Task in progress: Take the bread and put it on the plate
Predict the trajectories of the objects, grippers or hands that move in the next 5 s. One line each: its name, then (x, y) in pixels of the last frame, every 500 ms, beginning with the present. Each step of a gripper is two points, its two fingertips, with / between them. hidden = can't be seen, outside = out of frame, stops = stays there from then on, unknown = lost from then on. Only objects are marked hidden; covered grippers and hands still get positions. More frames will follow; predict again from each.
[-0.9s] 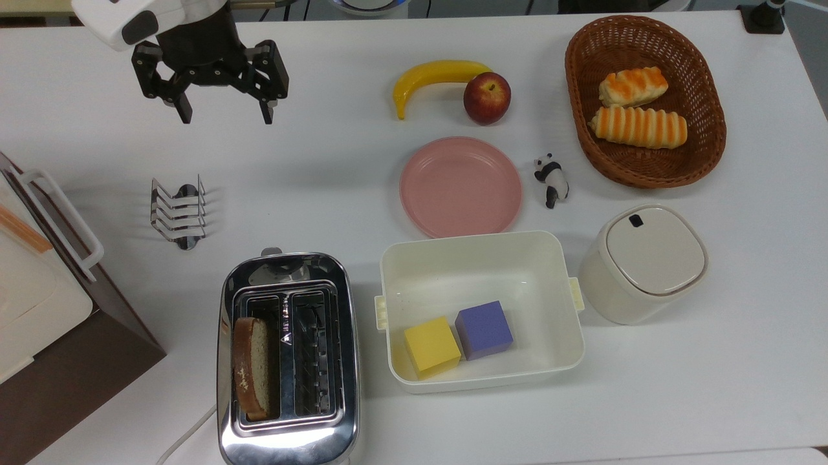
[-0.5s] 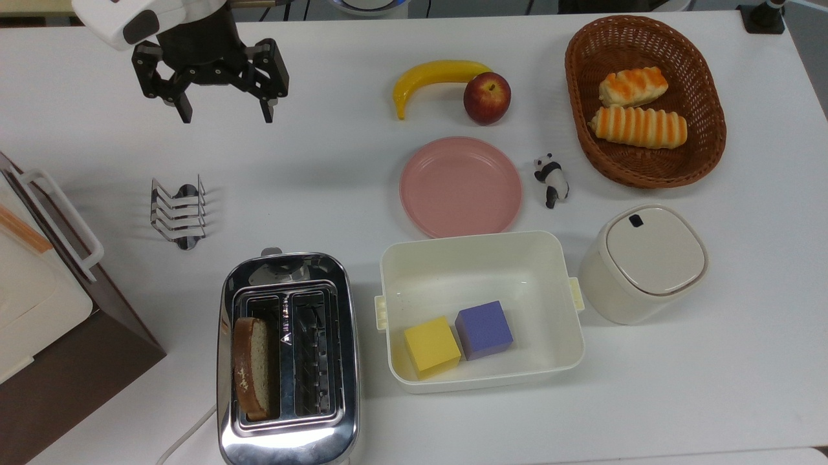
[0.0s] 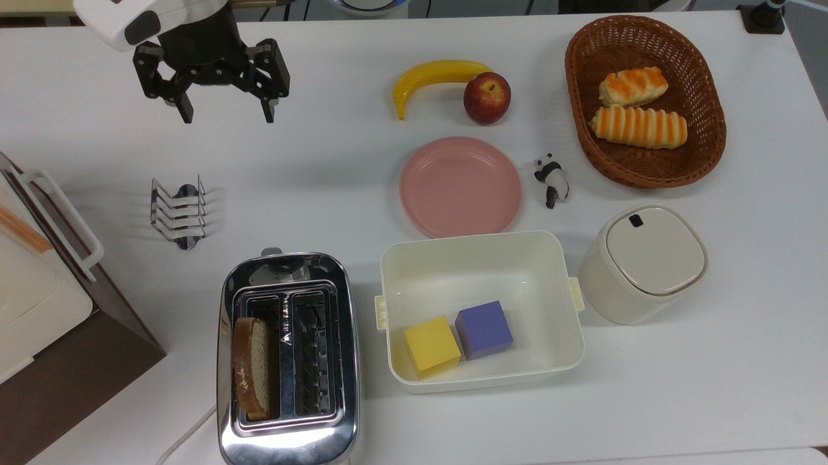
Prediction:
slice of bread: (255, 367) (255, 367) (255, 367) (255, 367) (255, 367) (255, 367) (255, 367) (255, 367) (252, 368) (230, 360) (197, 325)
gripper: (193, 118)/(267, 118) (191, 129)/(266, 128) (185, 168)/(262, 170) (185, 213)/(259, 223) (203, 271)/(278, 281) (199, 308)/(274, 319) (219, 320)/(262, 325) (241, 331)/(263, 333) (246, 333)/(253, 334) (230, 330)/(237, 331) (180, 259)/(188, 259)

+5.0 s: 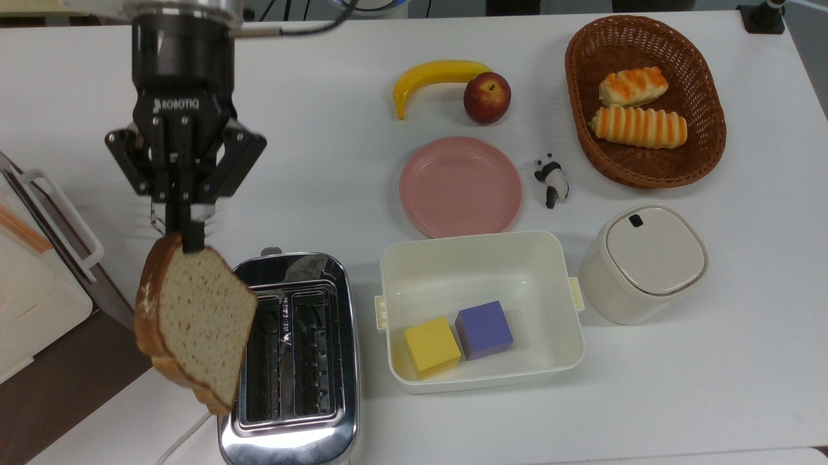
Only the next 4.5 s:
slice of bread: (194, 322) (267, 234) (326, 171) (384, 165) (412, 175) (424, 171) (436, 171) (453, 173) (432, 192) (428, 195)
gripper: (180, 254)/(189, 255) (246, 180)/(253, 180) (300, 127)/(307, 126) (374, 142)/(381, 140) (401, 155)/(407, 153) (412, 153)/(418, 152) (428, 151)/(434, 149) (443, 151)/(455, 147) (423, 154)/(480, 136) (411, 154)/(471, 137)

